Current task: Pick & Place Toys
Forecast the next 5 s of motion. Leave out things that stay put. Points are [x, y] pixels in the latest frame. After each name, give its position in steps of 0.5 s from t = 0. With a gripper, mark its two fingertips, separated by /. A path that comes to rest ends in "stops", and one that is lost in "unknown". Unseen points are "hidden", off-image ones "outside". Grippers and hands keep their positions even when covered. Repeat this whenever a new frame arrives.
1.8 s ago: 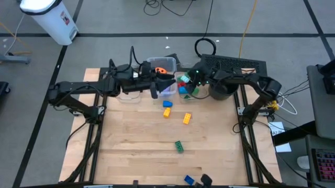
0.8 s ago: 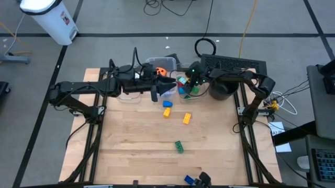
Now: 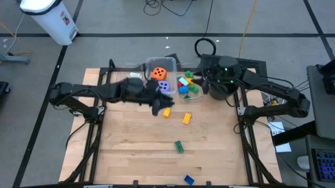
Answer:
robot's left gripper: [174, 98]/[175, 102] [172, 130]/[176, 132] [171, 130]/[175, 130] [167, 125]/[171, 123] [167, 119]/[172, 115] [170, 118]/[174, 115] [170, 122]/[173, 119] [166, 117]/[169, 115] [165, 115]/[169, 113] [164, 112]/[168, 110] [164, 110]/[168, 108]
robot's right gripper: [190, 79]/[193, 74] [190, 99]/[192, 93] [192, 107]/[193, 101] [197, 109]/[198, 105] [197, 108]/[198, 103] [197, 105]/[198, 100] [197, 104]/[198, 99] stops

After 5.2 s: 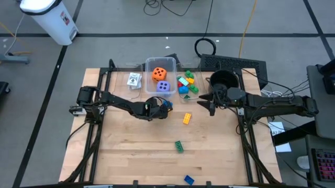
yellow toy block: hidden hidden hidden [181, 111] [189, 105] [189, 102] [189, 101] [189, 102] [189, 101] [189, 99] [191, 88]
robot's left gripper: [164, 110]/[168, 108] [169, 112]/[172, 110] [170, 111]/[171, 110] [184, 113]/[184, 113] [188, 106]/[188, 106] [187, 102]/[187, 102] [187, 103]/[187, 103] [187, 103]/[187, 103] [188, 104]/[188, 103] [187, 99]/[187, 98] [181, 91]/[179, 90]
robot's right gripper: [197, 102]/[199, 97] [196, 102]/[198, 98] [196, 102]/[198, 98] [196, 103]/[198, 98] [196, 105]/[195, 98] [191, 108]/[191, 100] [189, 108]/[189, 100] [189, 106]/[189, 99] [189, 105]/[189, 101] [189, 103]/[189, 99] [191, 94]/[192, 90]

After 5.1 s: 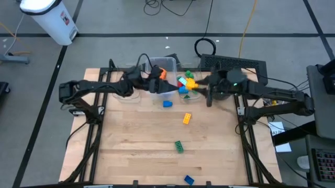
yellow toy block: [192, 85] [187, 76] hidden hidden hidden hidden hidden [197, 100] stops
robot's left gripper: [179, 89]/[177, 90] [167, 92]/[165, 93] [164, 109]/[160, 111] [163, 115]/[160, 118] [163, 119]/[159, 122] [164, 117]/[161, 120] [165, 115]/[162, 118] [165, 114]/[163, 118] [165, 115]/[163, 118] [167, 124]/[167, 128] [172, 140]/[173, 144]
robot's right gripper: [191, 89]/[192, 85] [186, 77]/[187, 73] [189, 86]/[190, 82] [194, 94]/[195, 90] [195, 94]/[196, 91] [197, 99]/[198, 96] [195, 100]/[197, 95] [192, 92]/[194, 87] [178, 65]/[182, 60] [173, 94]/[174, 88] [184, 151]/[182, 144]

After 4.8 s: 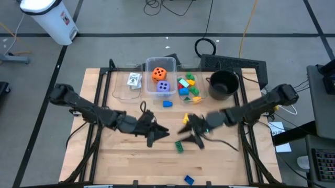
green toy brick: [179, 147] [179, 147] [179, 147] hidden hidden hidden [185, 139] [182, 141] [181, 140] [181, 139] [180, 137]
robot's left gripper: [169, 130]/[170, 134] [176, 150]/[177, 154] [176, 150]/[176, 153] [175, 154]/[175, 158] [175, 155]/[175, 159] [175, 155]/[176, 158] [176, 147]/[176, 151] [179, 135]/[180, 139] [182, 136]/[182, 141] stops
robot's right gripper: [178, 138]/[177, 131] [190, 158]/[188, 151] [178, 159]/[180, 152] [176, 146]/[180, 141] [182, 141]/[187, 136] [184, 140]/[186, 138] [184, 140]/[184, 137] [180, 147]/[179, 144] [178, 143]/[178, 141] stops

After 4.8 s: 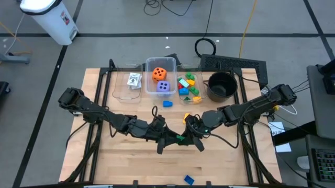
green toy brick: [181, 139] [179, 134] [176, 130] [175, 119] [175, 105] [174, 91] [175, 87] [175, 86] [175, 86] [177, 81] [181, 78]
robot's left gripper: [180, 137]/[181, 141] [180, 138]/[181, 141] [176, 129]/[177, 132] [171, 117]/[172, 119] [172, 98]/[173, 99] [171, 86]/[172, 87] [172, 82]/[173, 83] [172, 82]/[173, 82] [172, 83]/[173, 83] [173, 80]/[175, 81] [172, 68]/[171, 69]
robot's right gripper: [178, 143]/[178, 141] [178, 144]/[178, 140] [176, 131]/[175, 126] [174, 116]/[171, 111] [174, 91]/[173, 85] [173, 94]/[176, 86] [175, 99]/[177, 87] [174, 93]/[177, 82] [174, 89]/[177, 82] [174, 87]/[176, 82] [183, 79]/[185, 75]

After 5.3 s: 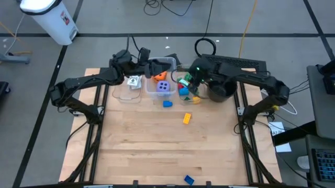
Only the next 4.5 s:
robot's left gripper: [171, 65]/[170, 67] [173, 72]/[171, 75] [174, 77]/[171, 80] [174, 77]/[171, 80] [175, 78]/[172, 81] [176, 108]/[171, 113] [173, 128]/[170, 137] [171, 130]/[170, 140] [167, 136]/[168, 144] [172, 143]/[173, 149]
robot's right gripper: [189, 82]/[191, 78] [188, 85]/[190, 82] [187, 81]/[190, 78] [187, 83]/[191, 81] [185, 78]/[191, 74] [188, 77]/[193, 72] [191, 121]/[192, 114] [194, 166]/[190, 157] outside/[190, 180] [190, 182]/[187, 175]

